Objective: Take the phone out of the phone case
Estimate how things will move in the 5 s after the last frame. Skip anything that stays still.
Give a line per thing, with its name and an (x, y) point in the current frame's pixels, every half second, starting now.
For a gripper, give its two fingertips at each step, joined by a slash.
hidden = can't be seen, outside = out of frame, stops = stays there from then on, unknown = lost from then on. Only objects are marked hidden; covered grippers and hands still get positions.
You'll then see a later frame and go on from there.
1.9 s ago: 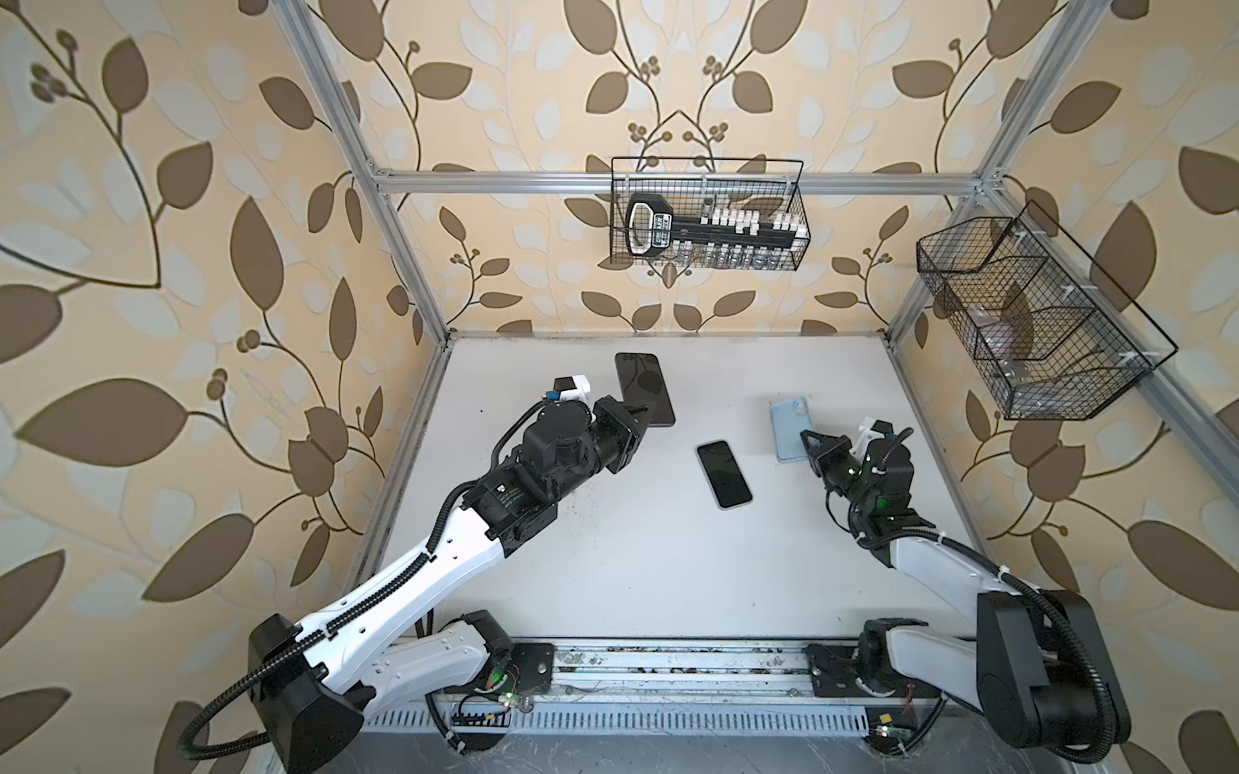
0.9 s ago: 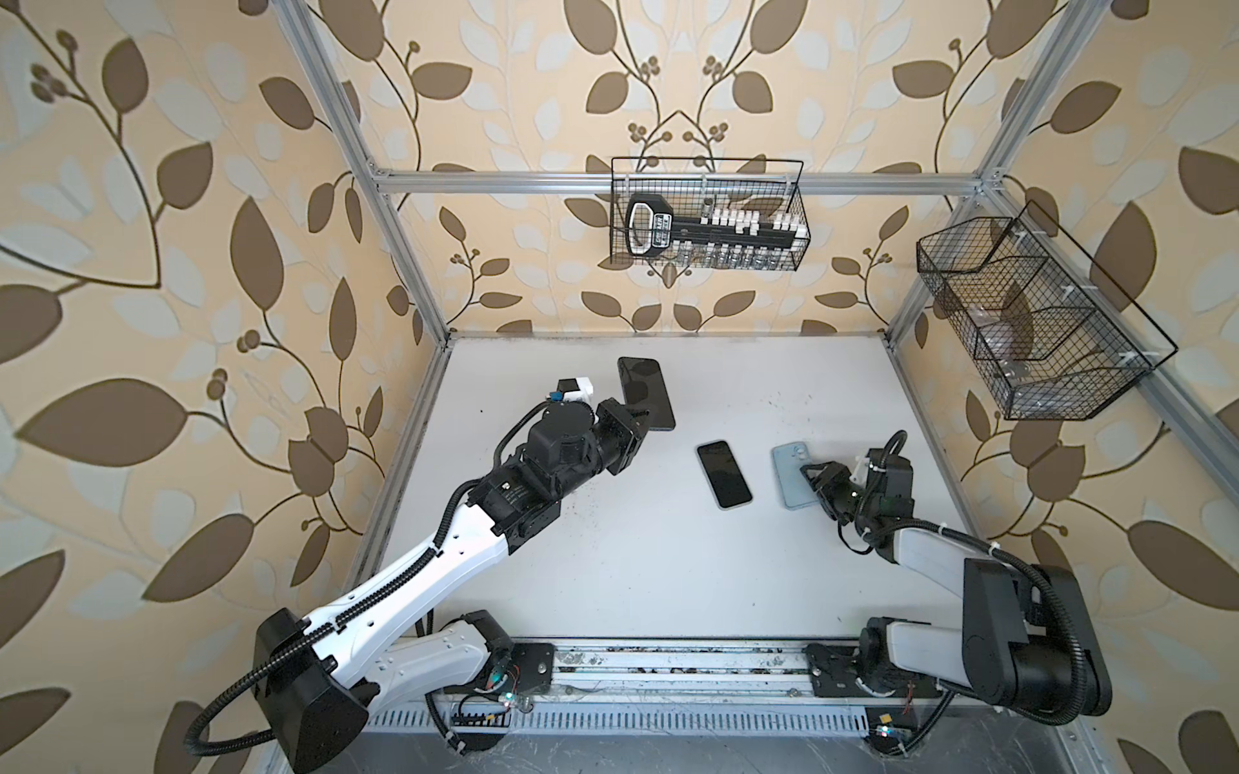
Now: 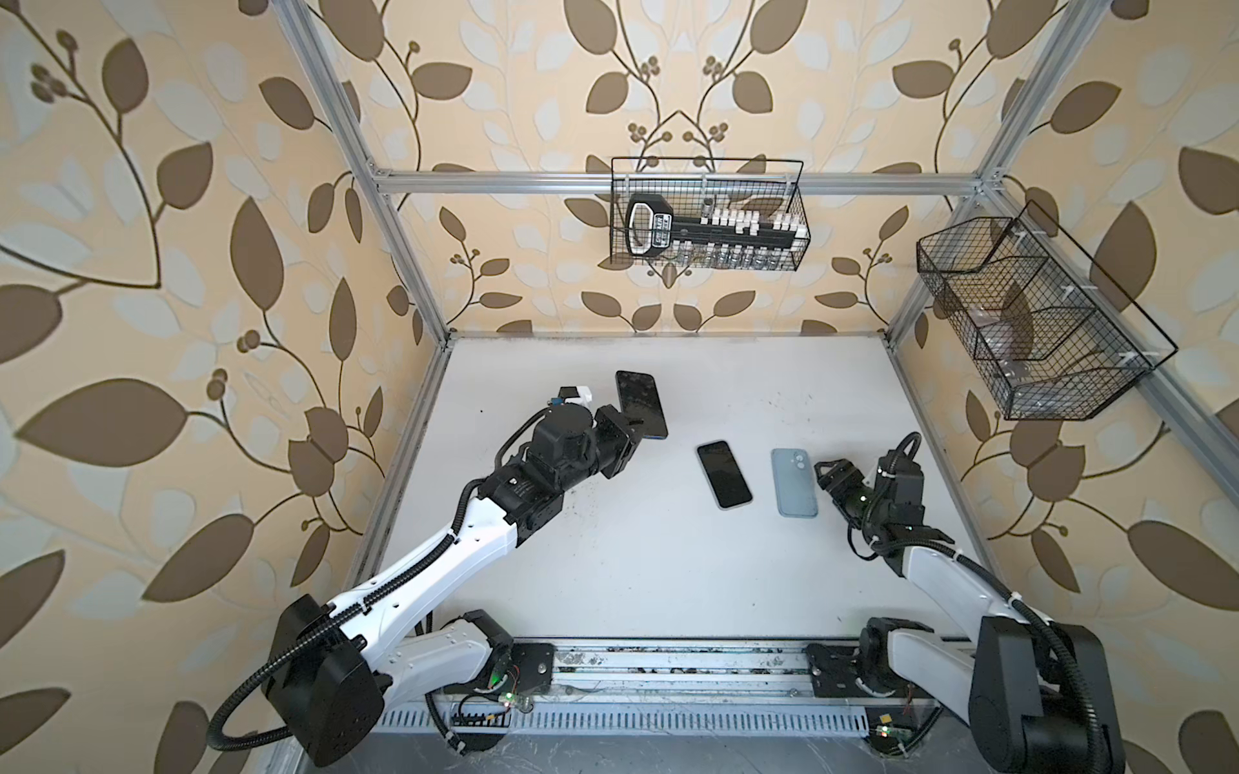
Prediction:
black phone: (641, 404) (636, 440) (642, 464) (645, 471) (643, 474) (639, 476) stops
robot's left gripper: (647, 422)/(649, 418) (638, 453)/(640, 450) (648, 473)/(650, 471) (649, 488)/(651, 486) (641, 496)/(647, 488) (634, 500)/(643, 487) (617, 505)/(636, 483) (615, 510)/(642, 483) (604, 521)/(639, 492) (651, 463)/(699, 448) (695, 468)/(743, 460)
robot's right gripper: (818, 466)/(837, 491) (819, 463)/(838, 487) (816, 466)/(834, 490) (819, 469)/(837, 493) (818, 469)/(836, 493) (819, 469)/(837, 493) (819, 470)/(837, 494) (808, 471)/(831, 496) (786, 455)/(822, 477) (807, 450)/(848, 471) (813, 440)/(857, 453)

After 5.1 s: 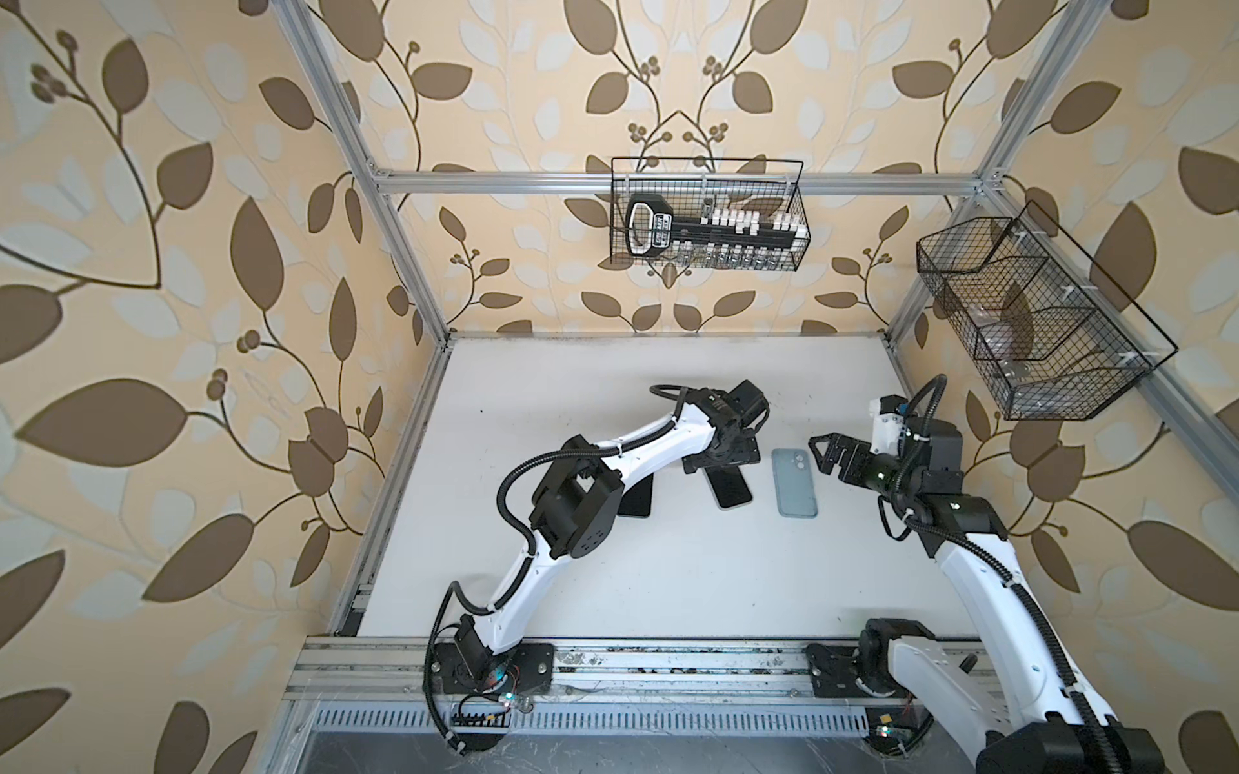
robot's left gripper: (698, 465)/(745, 458) (696, 466)/(740, 458) (697, 468)/(740, 459) (701, 464)/(734, 458) (700, 465)/(735, 459) (701, 465)/(734, 460) (693, 469)/(727, 467) (690, 470)/(730, 469) (693, 476)/(736, 474) stops

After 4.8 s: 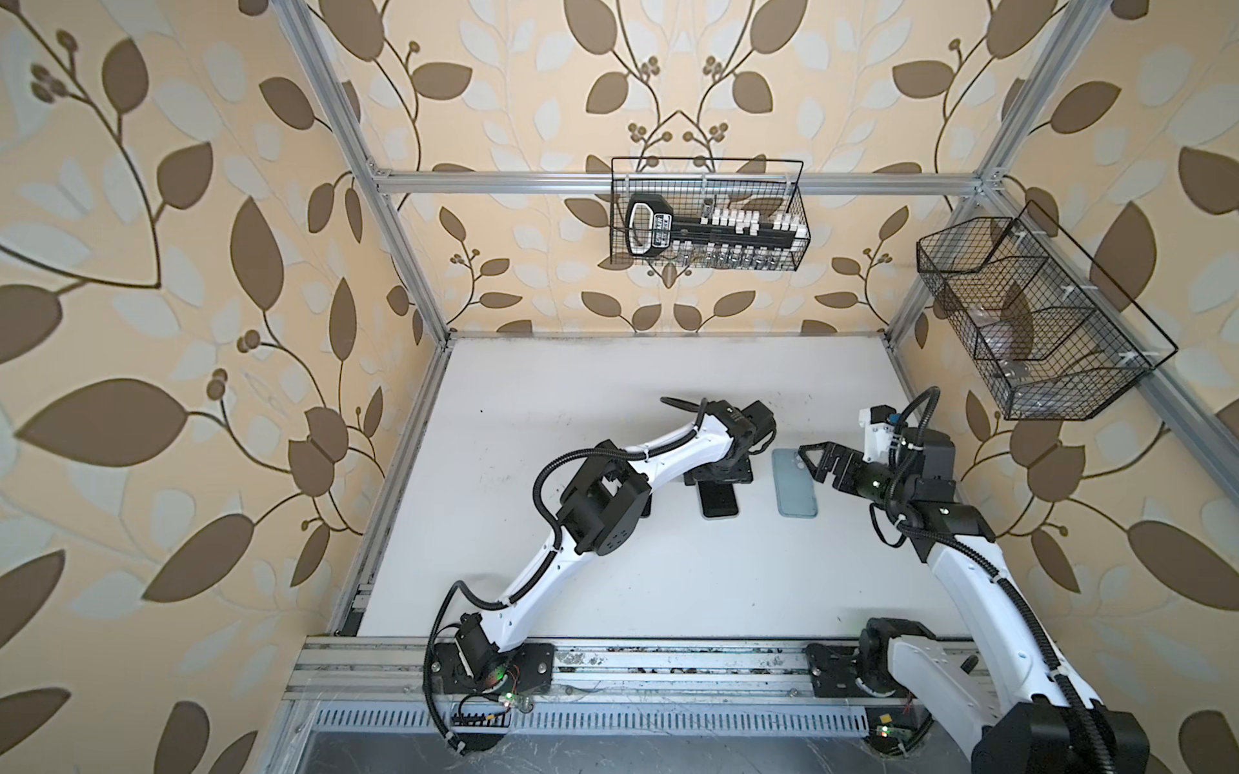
black phone in pale case: (716, 484) (716, 484) (715, 484) (713, 484) (714, 476) (709, 464) (705, 453) stops
robot's left gripper: (694, 481)/(734, 480) (696, 479)/(730, 478) (695, 478)/(729, 477) (692, 478)/(727, 478) (694, 467)/(731, 466) (686, 448)/(723, 444) (683, 446)/(721, 441) (682, 446)/(721, 440) (681, 450)/(719, 444) (683, 444)/(722, 437) (685, 442)/(723, 434)
robot's right gripper: (801, 450)/(838, 461) (803, 449)/(840, 461) (803, 449)/(840, 461) (801, 449)/(838, 461) (793, 463)/(826, 476) (778, 483)/(800, 494) (749, 489)/(765, 491) (720, 478)/(737, 477) (709, 470)/(719, 469) stops

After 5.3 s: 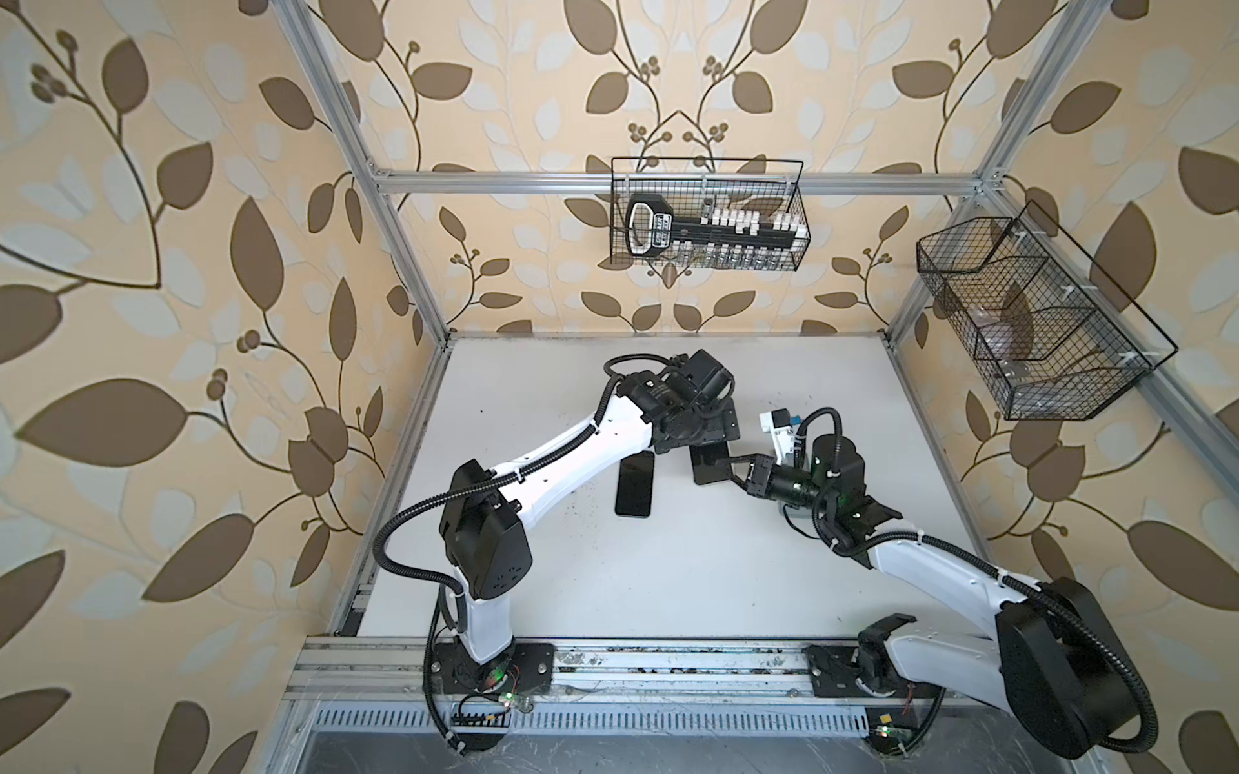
black phone in pale case: (709, 447) (710, 443) (709, 432) (704, 431) (699, 433) (691, 432) (685, 430) stops
robot's left gripper: (677, 438)/(729, 427) (633, 408)/(677, 389) (645, 412)/(675, 407) (657, 414)/(677, 416) (653, 414)/(674, 414) (659, 408)/(674, 407) stops
robot's right gripper: (717, 463)/(718, 464) (721, 466)/(722, 466) (723, 455)/(724, 456) (720, 456)/(720, 457) (716, 459)/(716, 460) (707, 459)/(706, 459) (697, 456)/(697, 457) stops

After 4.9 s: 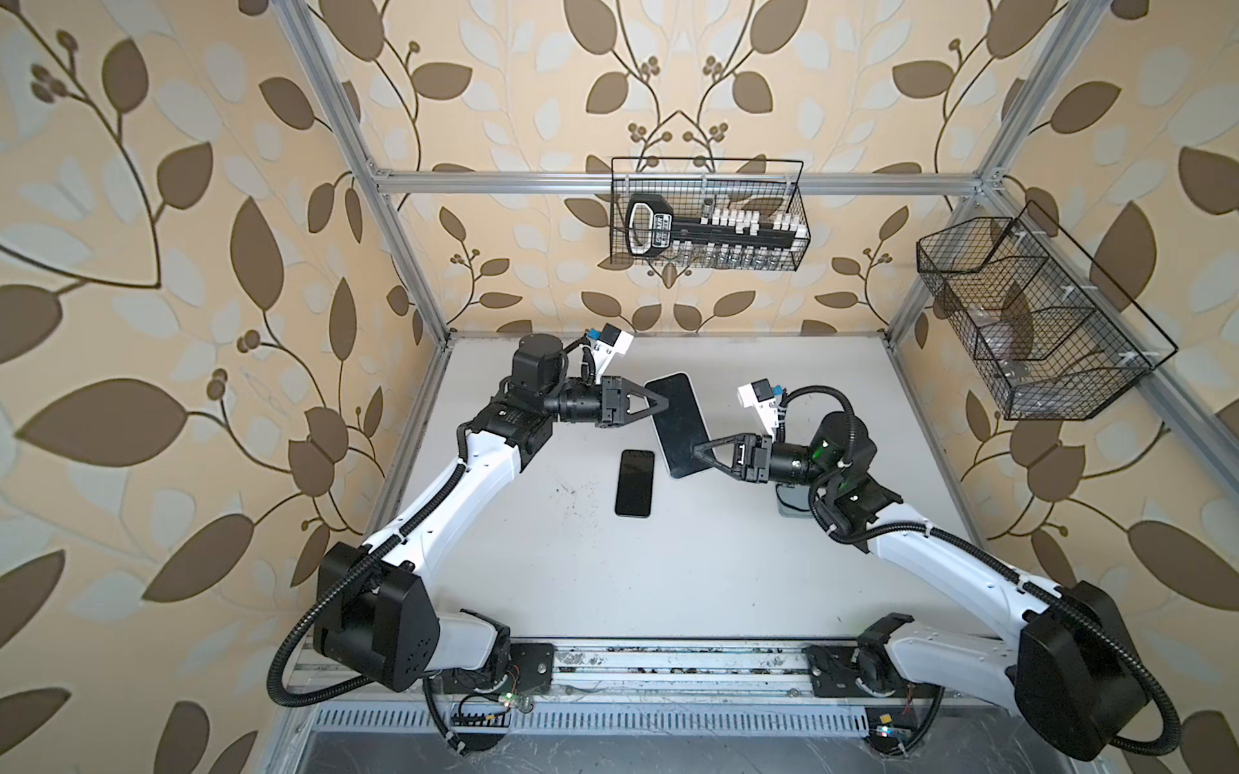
black phone in pale case: (679, 426) (679, 410) (664, 391) (661, 386) (660, 384) (659, 379) (656, 380) (656, 382) stops
robot's left gripper: (666, 405)/(668, 404) (661, 392)/(663, 391) (645, 379)/(646, 376) (640, 374)/(641, 371) stops
robot's right gripper: (694, 450)/(694, 451) (697, 440)/(696, 444) (700, 440)/(700, 442) (672, 441)/(674, 442) (671, 426)/(671, 426) stops

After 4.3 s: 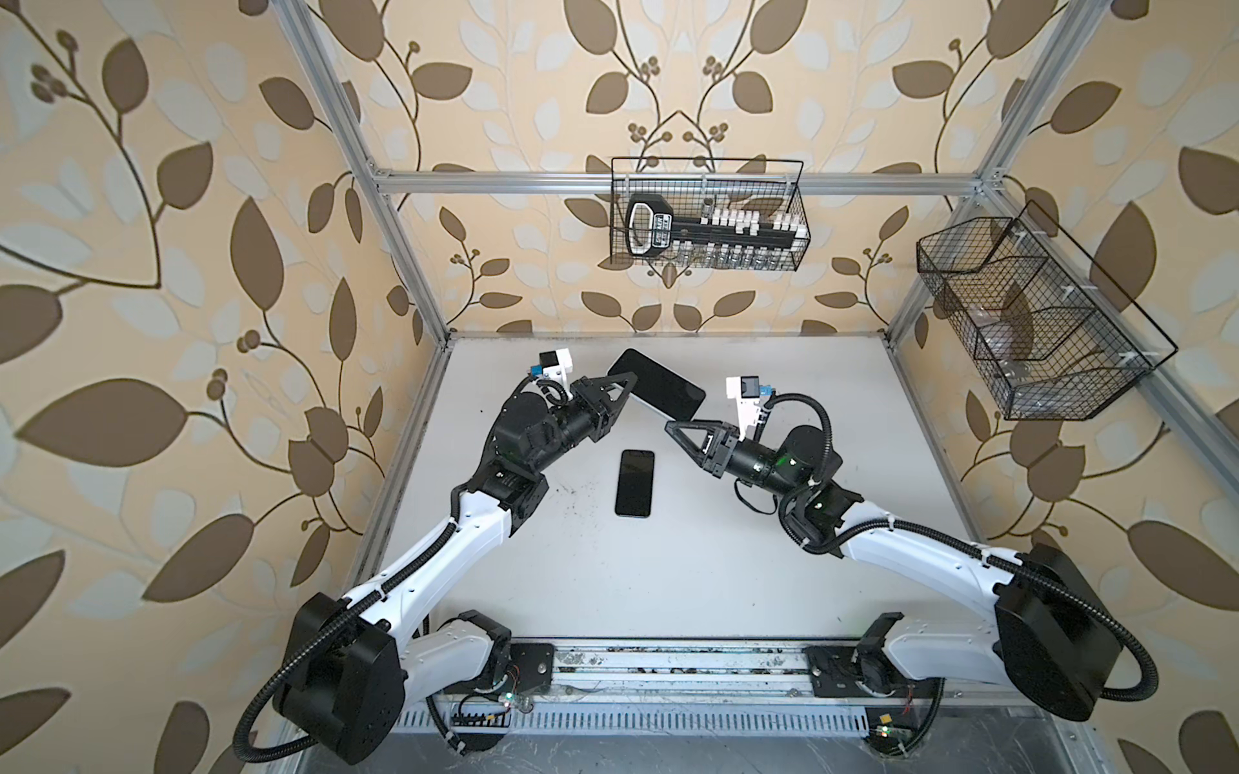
black phone in pale case: (656, 385) (658, 389) (660, 393) (662, 399) (667, 400) (676, 392) (679, 387) stops
robot's left gripper: (635, 382)/(636, 378) (634, 380)/(635, 377) (635, 382)/(635, 378) (642, 398)/(643, 394) (644, 394)/(645, 390) (658, 384)/(659, 381) (659, 379)/(660, 376) stops
robot's right gripper: (667, 425)/(670, 423) (666, 423)/(668, 422) (665, 427)/(667, 425) (665, 428)/(667, 425) (703, 429)/(708, 425) (702, 431)/(707, 440) (689, 421)/(690, 425) stops

